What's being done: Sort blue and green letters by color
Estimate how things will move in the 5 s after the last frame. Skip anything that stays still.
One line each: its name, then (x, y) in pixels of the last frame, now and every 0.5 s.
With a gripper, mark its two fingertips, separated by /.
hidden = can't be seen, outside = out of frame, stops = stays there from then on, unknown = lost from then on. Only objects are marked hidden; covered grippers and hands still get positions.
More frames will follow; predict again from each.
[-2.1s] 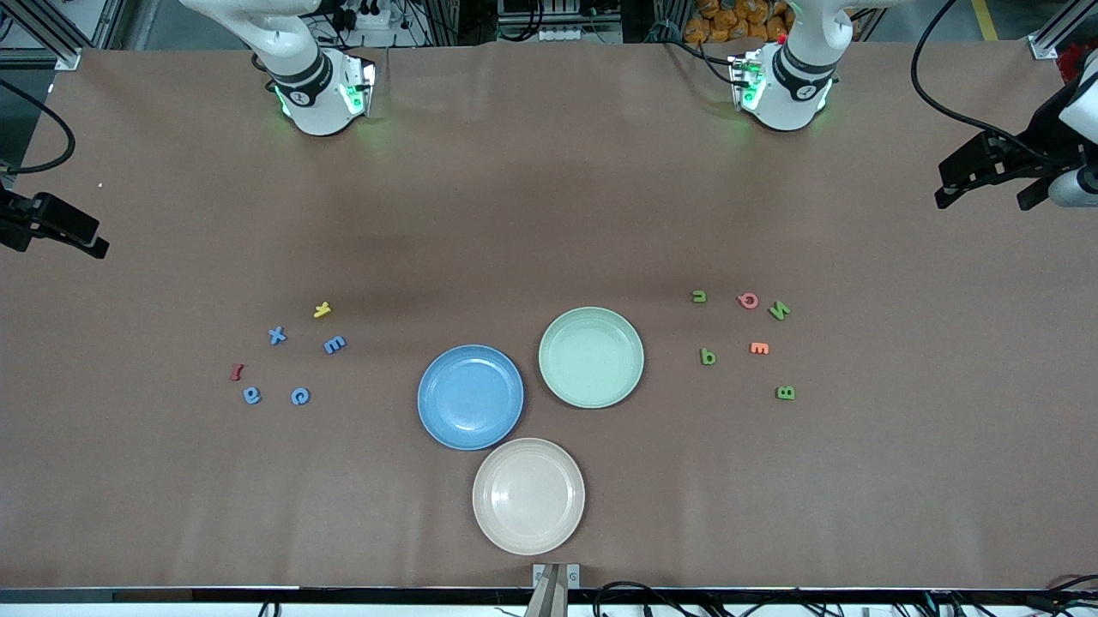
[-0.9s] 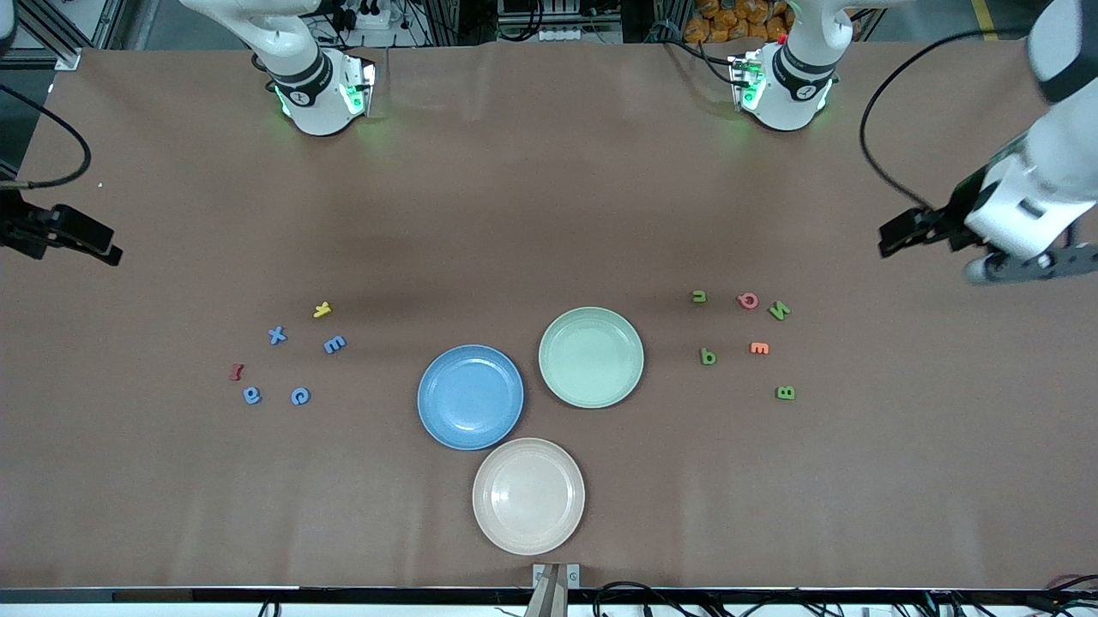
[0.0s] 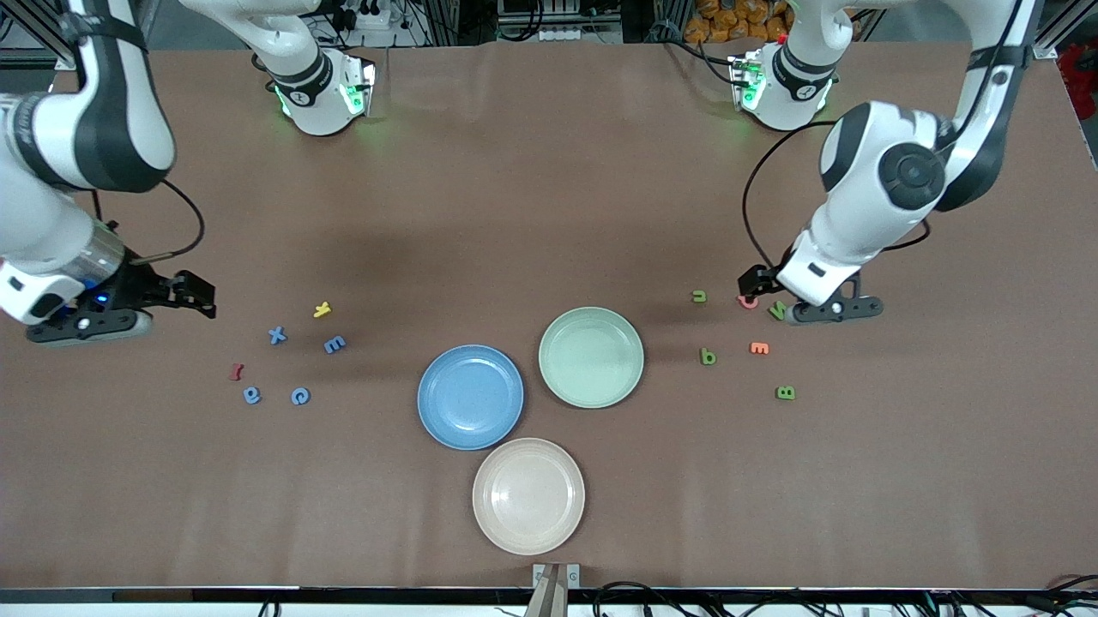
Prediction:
green lowercase letter b: (707, 357) (707, 357) (707, 357) hidden hidden hidden (702, 362) (671, 367) (635, 353) (625, 354) (621, 357)
robot's left gripper: (749, 299)/(800, 294) (708, 324)/(754, 316) (700, 345)/(745, 339) (689, 355)/(732, 349) (687, 354)/(730, 348) (697, 356)/(716, 354) (694, 359)/(707, 357) (664, 369)/(676, 366) (624, 352)/(637, 348) (625, 348)/(660, 334) (650, 339)/(694, 327)
robot's right gripper: (152, 322)/(211, 313) (200, 322)/(253, 306) (227, 335)/(275, 317) (232, 340)/(275, 322) (241, 346)/(282, 328) (247, 347)/(288, 330) (251, 345)/(292, 328) (258, 343)/(288, 331) (267, 341)/(281, 335) (270, 338)/(283, 333) (280, 335)/(294, 331)

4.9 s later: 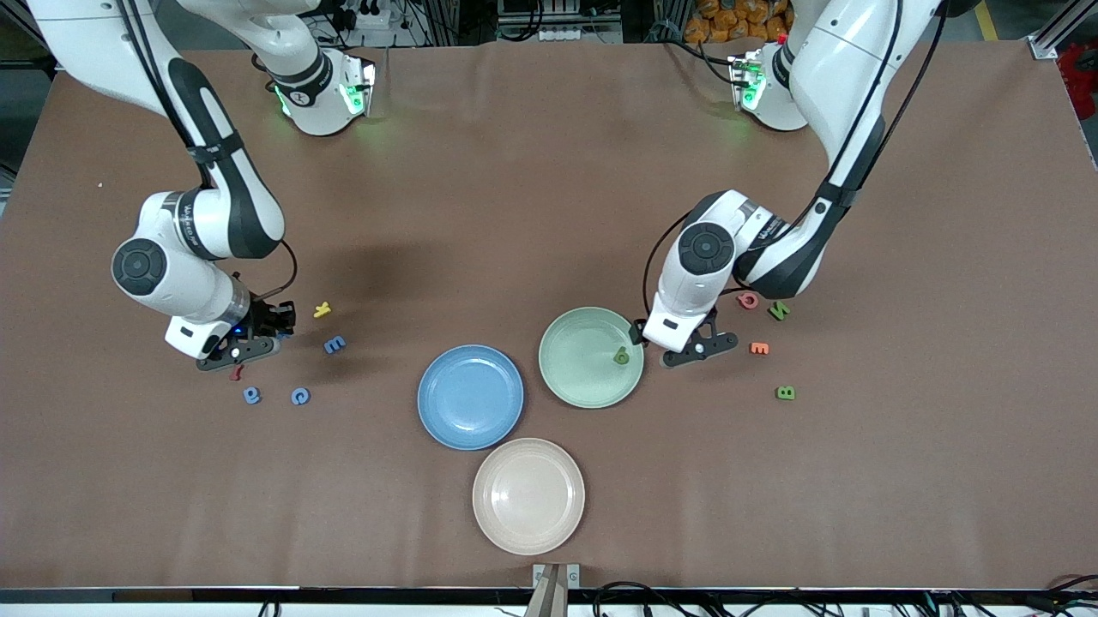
blue letter x: (281, 331) (324, 346) (379, 363) (457, 372) (484, 382) stops
robot's left gripper: (645, 342)/(689, 328) (673, 321)/(717, 312) (672, 305)/(715, 300) (672, 299)/(714, 294) (680, 301)/(722, 296) (680, 300)/(722, 296) (680, 300)/(722, 296) (681, 300)/(719, 297) (690, 302)/(702, 300) (686, 316)/(698, 315) (643, 335)/(655, 332)
robot's right gripper: (276, 334)/(290, 330) (315, 344)/(330, 342) (373, 366)/(388, 365) (441, 370)/(456, 371) (471, 380)/(487, 380) (448, 387)/(492, 386) (385, 396)/(433, 385) (302, 391)/(352, 388) (274, 378)/(317, 397) (295, 352)/(322, 388) (310, 345)/(333, 380)

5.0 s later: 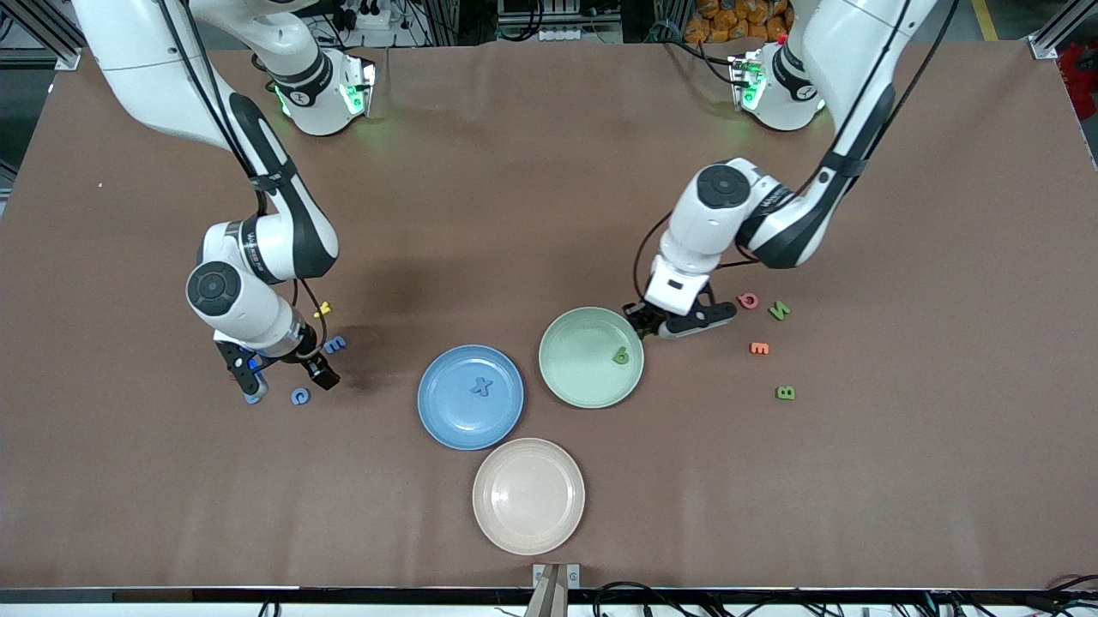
blue letter E: (335, 344) (335, 344) (337, 346) (340, 347) (365, 357) (405, 372) (441, 387) (451, 394) stops
green letter u: (643, 324) (592, 330) (584, 335) stops
green letter N: (779, 310) (779, 310) (779, 310) (779, 310) (779, 310) (779, 310) (779, 310) (779, 310) (778, 311) (759, 321) (740, 332)
robot's left gripper: (640, 335)/(652, 332) (578, 332)/(589, 328) (581, 340)/(615, 327) (637, 354)/(677, 337) (717, 339)/(751, 315) (759, 334)/(789, 305) (773, 324)/(802, 297) (769, 318)/(798, 291) (774, 317)/(791, 301) (771, 321)/(782, 312) (733, 342)/(745, 334)
robot's right gripper: (311, 345)/(334, 379) (319, 339)/(341, 372) (328, 338)/(344, 361) (337, 345)/(344, 354) (347, 354)/(355, 363) (372, 367)/(382, 374) (440, 381)/(453, 386) (444, 385)/(465, 394) (418, 387)/(463, 399) (356, 409)/(404, 408) (289, 429)/(338, 418)

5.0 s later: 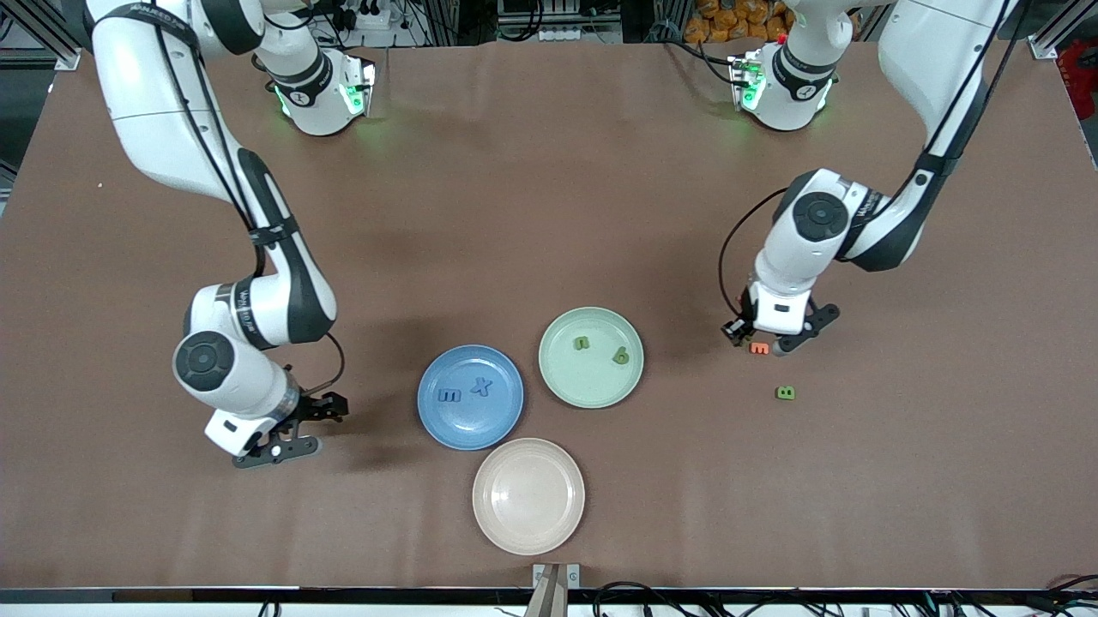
blue capital letter G: hidden hidden (300, 396) (300, 396) (300, 396) (303, 396) (317, 396) (357, 394) (408, 384) (455, 375) (454, 375)
green letter N: (739, 333) (671, 342) (603, 351) (593, 353) stops
robot's left gripper: (731, 343)/(743, 334) (657, 357)/(668, 347) (603, 361)/(613, 350) (590, 363)/(615, 337) (673, 404)/(700, 369) (739, 416)/(772, 385) (769, 415)/(795, 379) (787, 417)/(794, 372) (799, 416)/(800, 370) (791, 419)/(792, 374) (788, 420)/(789, 376)
robot's right gripper: (287, 429)/(336, 418) (268, 424)/(316, 409) (280, 408)/(325, 394) (278, 400)/(323, 387) (280, 399)/(321, 387) (297, 397)/(314, 393) (305, 396)/(321, 392) (352, 395)/(368, 395) (425, 377)/(441, 380) (445, 370)/(473, 380) (412, 376)/(457, 381)

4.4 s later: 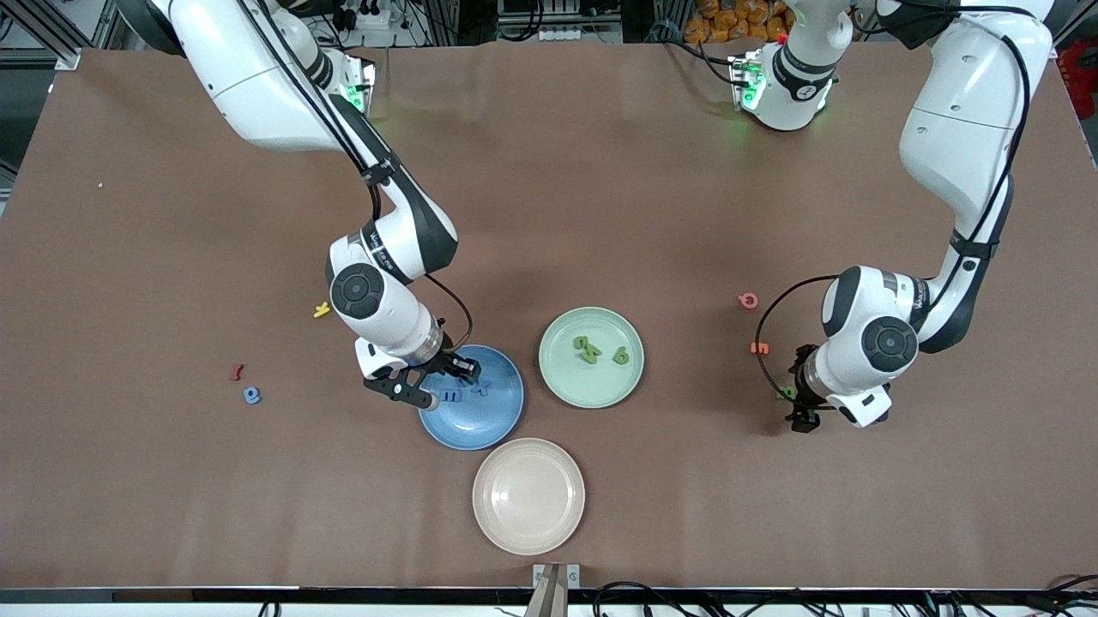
blue lowercase letter g: (252, 396) (252, 396) (252, 396) (252, 396) (252, 396) (252, 396) (252, 396) (253, 396) (256, 396) (271, 394) (343, 393)
green capital letter B: (786, 392) (786, 392) (786, 392) (784, 399) (771, 408) (732, 404) (646, 375) (589, 360) (580, 372) stops
robot's left gripper: (791, 418)/(793, 374) (788, 420)/(789, 376) (790, 416)/(789, 385) (791, 411)/(788, 394) (777, 416)/(775, 402) (741, 418)/(741, 404) (652, 384)/(655, 371) (597, 351)/(602, 338) (613, 382)/(624, 346) (736, 441)/(740, 393) (793, 450)/(801, 402)
robot's right gripper: (447, 370)/(472, 379) (418, 374)/(462, 381) (340, 398)/(387, 391) (256, 412)/(304, 397) (216, 407)/(262, 388) (236, 400)/(279, 381) (229, 400)/(272, 381) (232, 398)/(273, 381) (247, 396)/(262, 389) (263, 393)/(276, 389) (337, 390)/(350, 389)

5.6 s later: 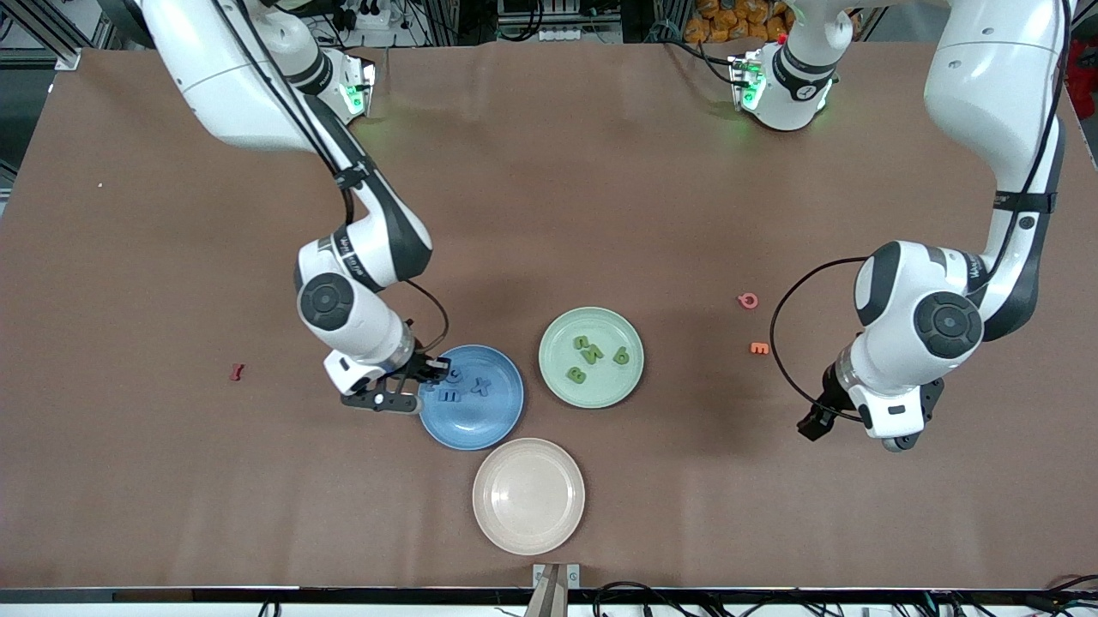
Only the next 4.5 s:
blue lowercase letter g: (434, 382) (454, 382) (463, 382) stops
robot's left gripper: (804, 426)/(828, 385) (812, 399)/(850, 366) (842, 349)/(892, 325) (856, 317)/(907, 291) (903, 278)/(965, 263) (910, 236)/(980, 232) (927, 232)/(1001, 229) stops
robot's right gripper: (426, 378)/(439, 379) (434, 374)/(457, 377) (383, 393)/(429, 392) (269, 408)/(318, 403) (160, 342)/(220, 343) (78, 274)/(150, 279) (55, 217)/(129, 227) (74, 217)/(145, 225) (66, 224)/(138, 232) (64, 248)/(135, 257)

